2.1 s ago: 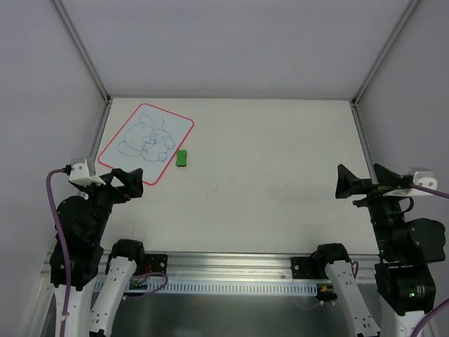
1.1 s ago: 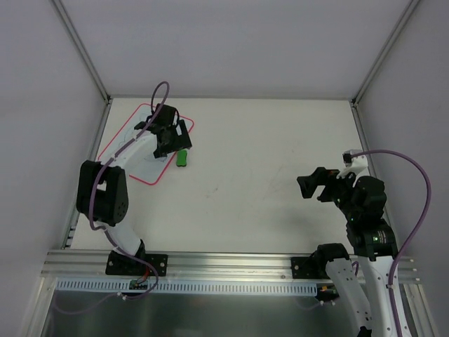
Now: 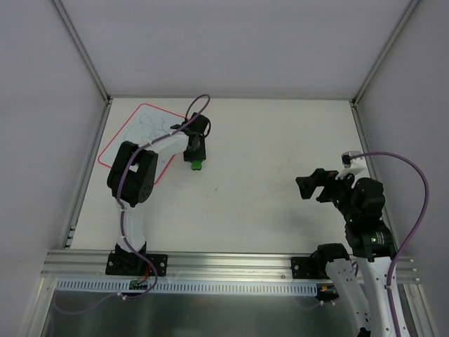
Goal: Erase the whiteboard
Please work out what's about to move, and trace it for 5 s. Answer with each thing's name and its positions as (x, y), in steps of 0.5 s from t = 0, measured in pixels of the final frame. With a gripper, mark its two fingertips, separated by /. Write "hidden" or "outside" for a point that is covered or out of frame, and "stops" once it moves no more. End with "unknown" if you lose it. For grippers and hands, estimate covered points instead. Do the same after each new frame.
red-framed whiteboard: (147, 143) (147, 143) (147, 143) (147, 143) (147, 143) (147, 143) (147, 143) (160, 153) (193, 179) (201, 191) (201, 191)
green eraser: (196, 162) (243, 201) (247, 204) stops
robot's left gripper: (194, 161)/(201, 160) (242, 197)/(248, 200) (234, 184)/(256, 192) (184, 148)/(202, 147) (177, 151)/(193, 148) (176, 151)/(192, 148) (172, 150)/(185, 147) (187, 155)/(189, 154) (228, 184)/(228, 184) (221, 188)/(231, 189) (164, 181)/(188, 176)
robot's right gripper: (297, 178)/(320, 176) (298, 178)/(321, 176) (299, 178)/(322, 176) (299, 178)/(322, 176) (298, 179)/(320, 176) (297, 179)/(320, 177) (297, 180)/(320, 177) (298, 180)/(320, 177) (296, 179)/(319, 178) (288, 183)/(310, 183) (250, 197)/(274, 196)

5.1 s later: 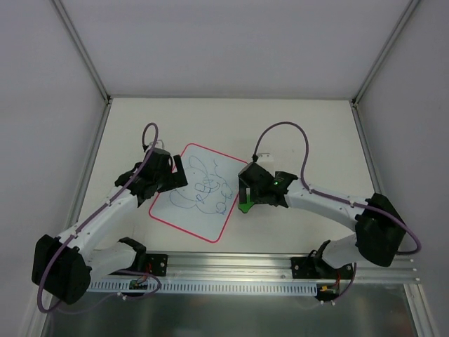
red-framed whiteboard: (201, 191) (201, 191) (201, 191) (201, 191) (201, 191) (201, 191) (201, 191) (201, 191) (201, 191) (201, 191) (214, 194)
robot's left gripper: (161, 185)/(184, 179) (157, 194)/(180, 186) (157, 194)/(180, 186) (158, 196)/(181, 188) (158, 196)/(181, 188) (159, 196)/(182, 188) (160, 196)/(183, 188) (162, 198)/(185, 191) (167, 192)/(189, 185) (161, 180)/(177, 174) (181, 180)/(185, 178)
robot's right gripper: (245, 197)/(269, 195) (241, 194)/(258, 198) (243, 198)/(256, 202) (246, 199)/(257, 203) (234, 192)/(246, 194) (233, 195)/(245, 196) (241, 200)/(251, 202) (242, 200)/(250, 201) (244, 197)/(252, 197) stops

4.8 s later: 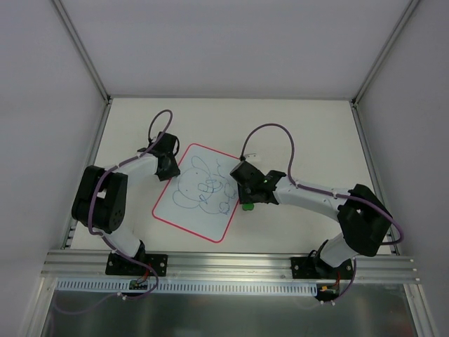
red-framed whiteboard: (203, 191) (226, 197) (231, 198) (231, 198) (231, 198) (231, 198) (231, 198) (231, 198) (232, 197) stops
green eraser: (248, 201) (248, 200) (237, 196) (234, 196) (235, 197) (235, 197) (235, 197) (227, 196) (228, 191) (235, 184) (242, 176)
robot's left gripper: (170, 177)/(176, 175) (193, 186)/(197, 184) (195, 187)/(196, 187) (194, 187)/(196, 187) (195, 187)/(196, 187) stops
robot's right gripper: (243, 198)/(250, 197) (242, 197)/(250, 195) (230, 190)/(237, 189) (229, 195)/(237, 193) (229, 195)/(239, 193) (229, 191)/(238, 189) (230, 194)/(238, 193) (226, 193)/(232, 192) (241, 184)/(247, 184) (235, 181)/(241, 181) (238, 175)/(243, 175)

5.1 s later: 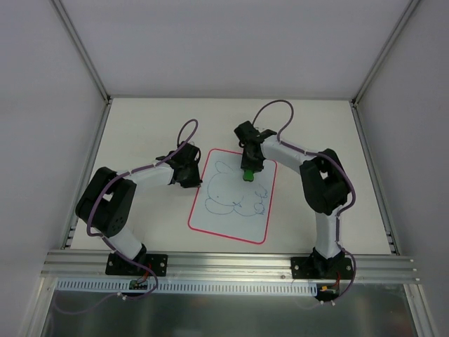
green eraser: (249, 173) (240, 164) (223, 165) (226, 168) (232, 169) (217, 169) (217, 167) (221, 163) (217, 173) (216, 182) (214, 184)
robot's left gripper: (198, 185)/(199, 185) (199, 185)/(199, 185) (199, 186)/(199, 185) (199, 185)/(199, 185) (199, 185)/(199, 185) (199, 186)/(200, 186) (200, 187)/(200, 187) (200, 187)/(201, 187) (201, 188)/(201, 188) (201, 188)/(201, 188) (191, 198)/(192, 198)
robot's right gripper: (247, 171)/(252, 171) (240, 161)/(245, 161) (218, 163)/(223, 163) (225, 166)/(230, 166) (240, 170)/(245, 170) (215, 167)/(220, 167) (215, 164)/(221, 165) (219, 160)/(225, 161) (214, 177)/(219, 176) (213, 180)/(218, 180) (212, 181)/(217, 181)

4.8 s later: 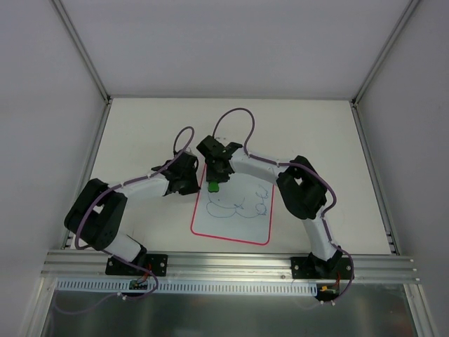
red-framed whiteboard: (236, 197) (236, 197) (236, 199) (239, 201) (240, 201) (243, 200) (249, 199) (257, 198) (259, 198) (257, 198) (255, 198)
green eraser: (214, 184) (214, 185) (215, 187) (215, 190) (216, 190) (220, 191) (239, 189) (268, 186) (280, 188) (256, 188) (243, 188)
robot's left gripper: (197, 190)/(198, 190) (188, 207)/(189, 206) (192, 212)/(193, 212) (196, 210)/(198, 210) (197, 211)/(199, 210) (204, 208)/(204, 208) (206, 207)/(207, 207) (210, 193)/(217, 192) (217, 184)/(224, 183) (212, 186)/(218, 185) (208, 188)/(212, 187)
robot's right gripper: (212, 181)/(217, 182) (212, 182)/(217, 182) (212, 186)/(217, 185) (213, 188)/(218, 187) (213, 189)/(219, 188) (215, 190)/(220, 190) (247, 183)/(252, 184) (265, 182)/(270, 183) (282, 185)/(287, 186) (248, 184)/(253, 185) (239, 185)/(244, 185)

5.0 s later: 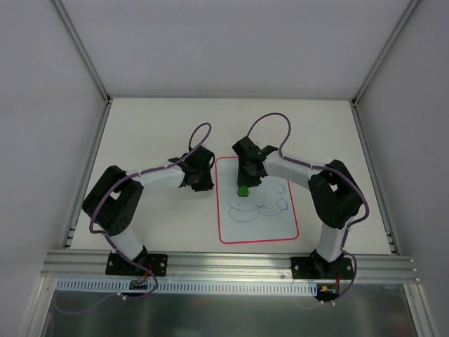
green eraser: (244, 188) (279, 186) (260, 189) (229, 188) (264, 204) (278, 212) (279, 207) (276, 192) (270, 203) (275, 197) (279, 204)
robot's left gripper: (208, 188)/(212, 188) (211, 188)/(213, 187) (218, 189)/(220, 189) (199, 185)/(201, 185) (211, 194)/(214, 194) (226, 199)/(228, 199) stops
robot's right gripper: (242, 185)/(247, 185) (278, 183)/(283, 185) (271, 186)/(276, 187) (227, 185)/(232, 186) (265, 196)/(270, 196) (277, 209)/(282, 210) (277, 208)/(282, 209) (272, 182)/(277, 183) (268, 201)/(273, 202) (273, 197)/(278, 198) (277, 193)/(282, 194)

